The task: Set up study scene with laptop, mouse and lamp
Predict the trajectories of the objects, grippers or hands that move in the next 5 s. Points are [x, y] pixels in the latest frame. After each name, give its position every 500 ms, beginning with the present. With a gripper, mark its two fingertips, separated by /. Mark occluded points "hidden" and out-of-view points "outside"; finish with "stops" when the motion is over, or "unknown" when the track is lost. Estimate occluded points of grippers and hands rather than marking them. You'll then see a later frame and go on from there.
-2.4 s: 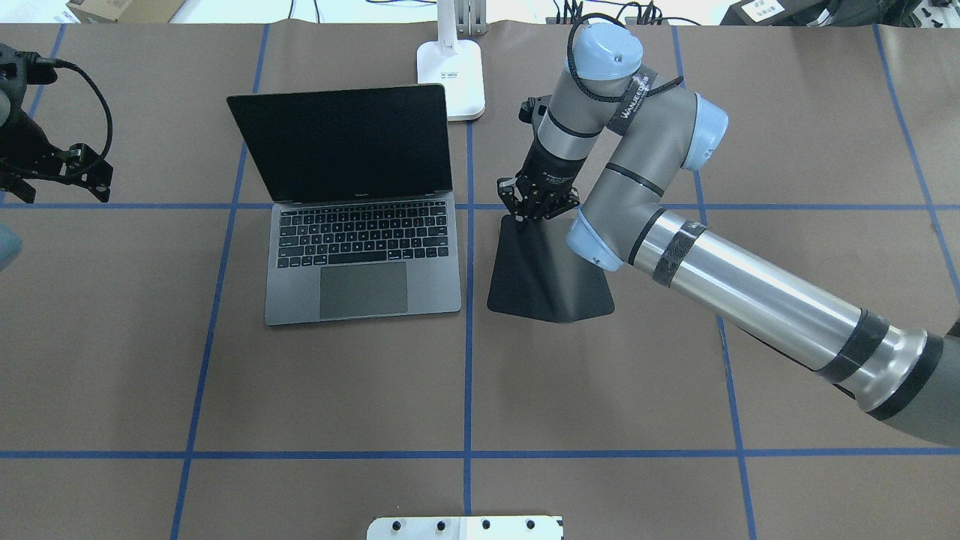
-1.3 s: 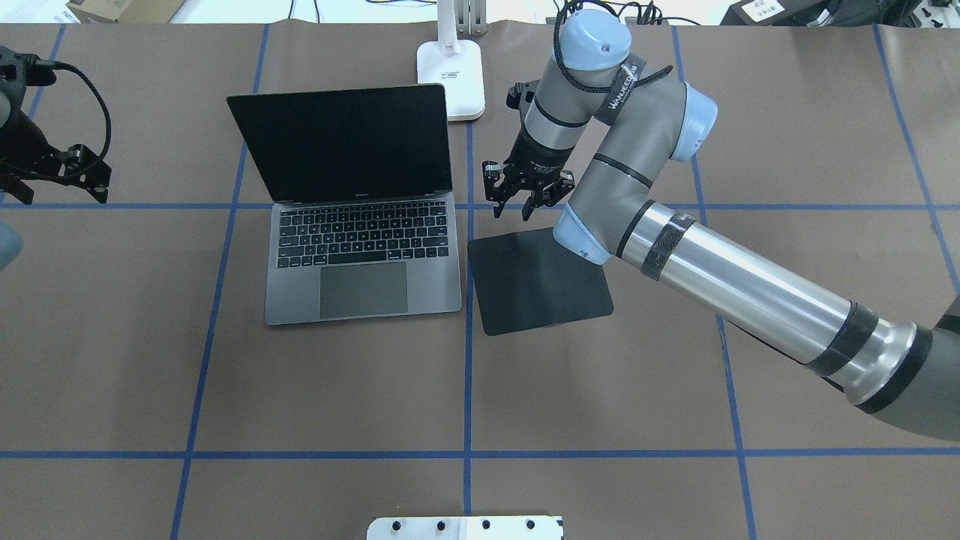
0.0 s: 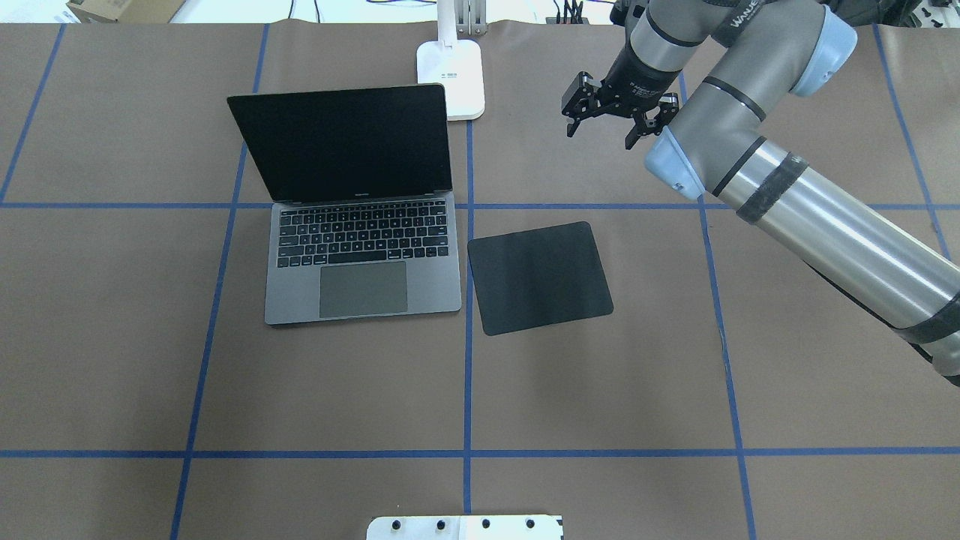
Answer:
robot's right gripper: [571, 135]/[625, 146] [603, 144]/[659, 156] [612, 149]/[669, 161] [611, 152]/[667, 162] [609, 155]/[666, 164] [608, 158]/[665, 167] [605, 162]/[662, 171] stops

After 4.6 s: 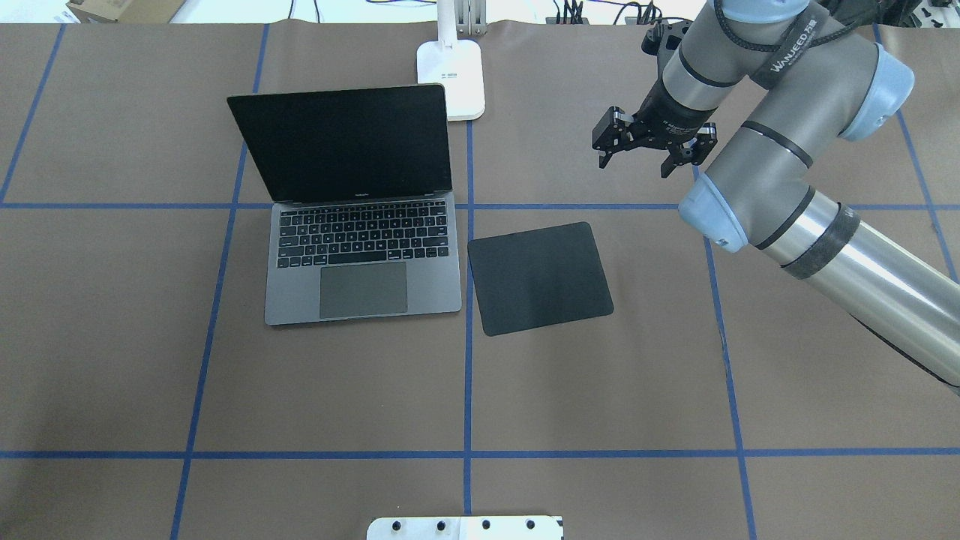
white computer mouse: hidden hidden hidden hidden hidden hidden [218, 454] [333, 376] [417, 319] [491, 271] [519, 252]
robot's left gripper: outside outside outside outside outside [63, 538]/[105, 525] [200, 448]/[239, 433] [320, 366]/[359, 349] [426, 305]/[464, 291] [490, 257]/[527, 247] [500, 250]/[536, 245]
robot's right gripper: [604, 164]/[661, 173] [604, 166]/[661, 174] [607, 167]/[664, 176] [607, 168]/[664, 176] [624, 179]/[681, 187] [630, 179]/[687, 187] [635, 174]/[692, 181] [642, 170]/[699, 178] [668, 166]/[726, 175] [680, 150]/[739, 161] [686, 149]/[744, 159]

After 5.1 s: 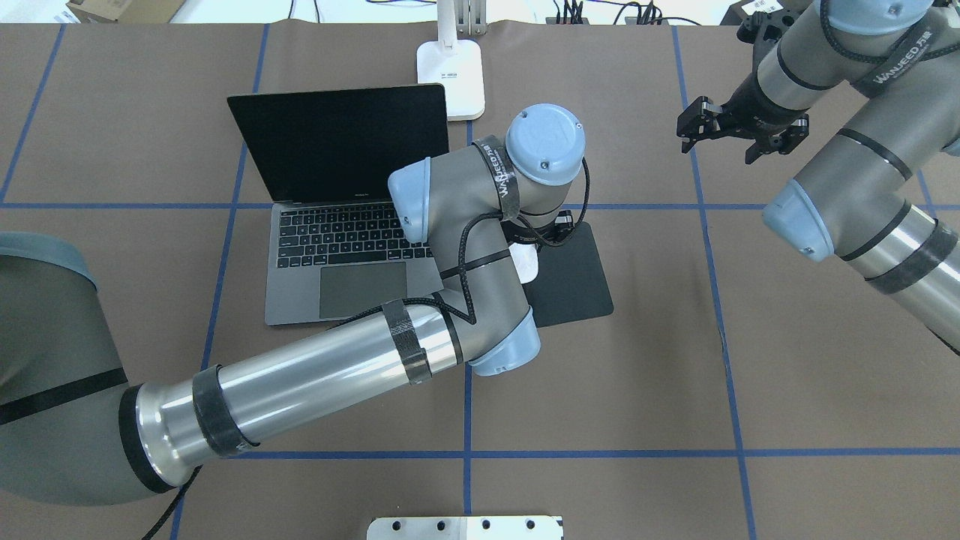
robot's left gripper: [499, 250]/[534, 246] [495, 259]/[539, 257] [488, 250]/[543, 247] [372, 223]/[433, 226] [131, 162]/[195, 173] outside outside outside outside outside outside
robot's right gripper: [687, 149]/[745, 159] [687, 150]/[745, 159] [688, 149]/[747, 158] [740, 141]/[799, 153] [890, 154]/[949, 165] outside outside outside outside outside outside

